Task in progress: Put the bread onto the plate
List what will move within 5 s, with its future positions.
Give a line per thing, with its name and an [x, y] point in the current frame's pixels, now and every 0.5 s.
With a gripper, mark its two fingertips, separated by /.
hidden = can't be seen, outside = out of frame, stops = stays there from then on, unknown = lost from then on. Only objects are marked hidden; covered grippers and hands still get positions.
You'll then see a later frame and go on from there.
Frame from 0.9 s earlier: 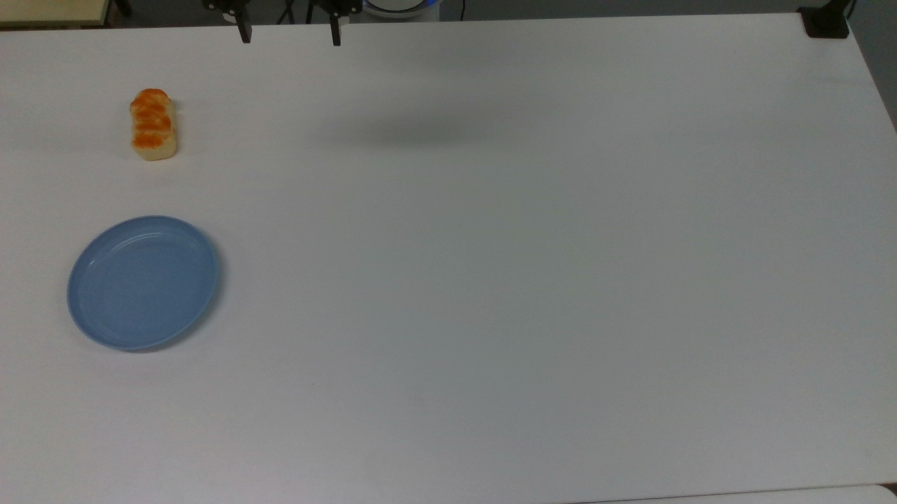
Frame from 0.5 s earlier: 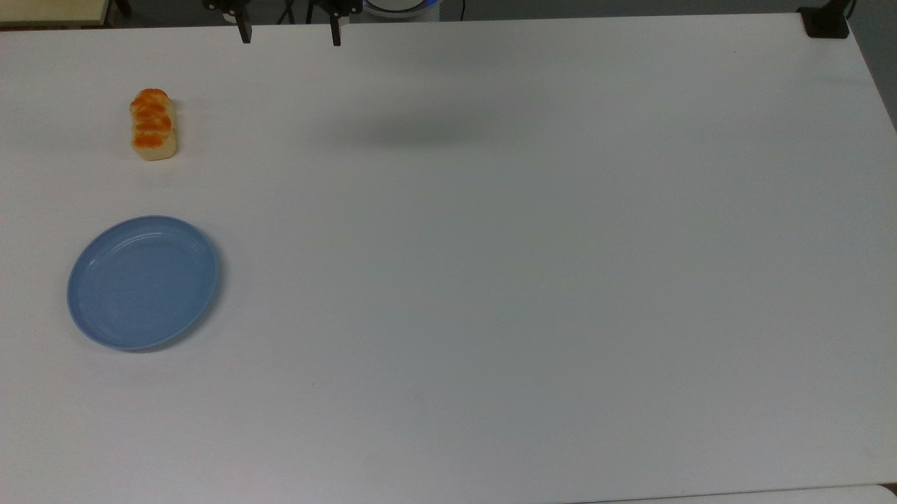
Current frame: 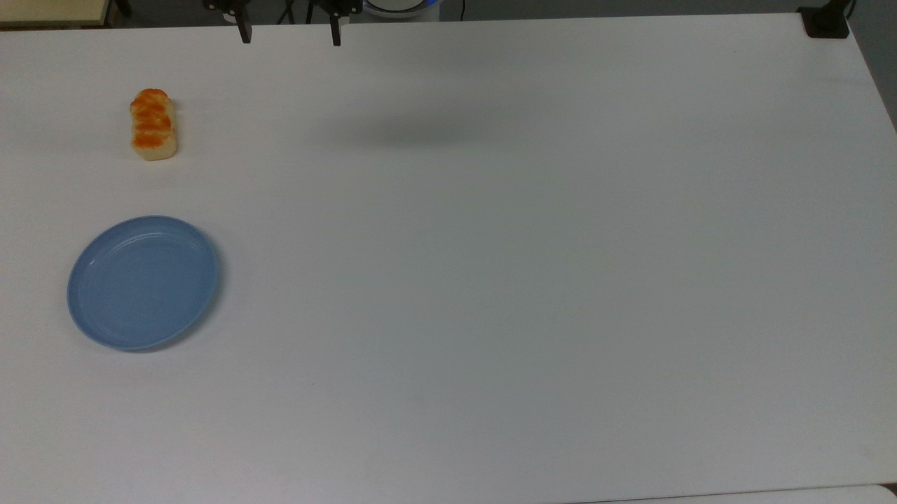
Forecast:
orange-topped bread loaf: [154, 125] [154, 125] [154, 125] [154, 125] [154, 125] [154, 125] [154, 125] [154, 125] [154, 125] [147, 127] [136, 149]
gripper: [251, 39]/[333, 42] [251, 39]/[333, 42] [248, 39]/[329, 42] [194, 22]/[274, 27] [140, 22]/[214, 14] [103, 45]/[172, 37] [124, 102]/[186, 97] [117, 116]/[176, 114] [117, 124]/[174, 123] [140, 136]/[160, 137] [132, 151]/[141, 153]

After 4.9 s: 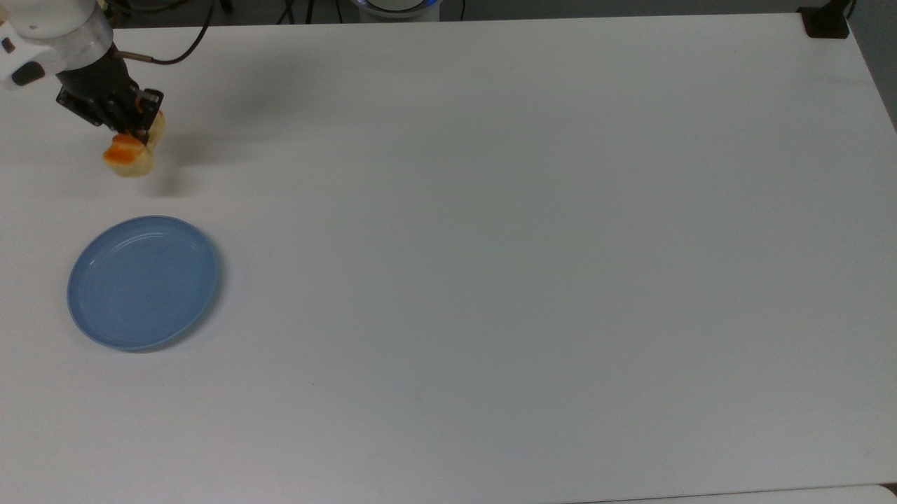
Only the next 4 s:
orange-topped bread loaf: [135, 139] [146, 210] [141, 249] [152, 270] stops
gripper: [133, 143]/[142, 144] [143, 209]/[152, 211] [140, 257]/[147, 259] [133, 263]/[161, 273] [105, 253]/[162, 275] [76, 96]/[136, 122] outside/[241, 18] outside/[309, 9] [222, 21]/[304, 29]

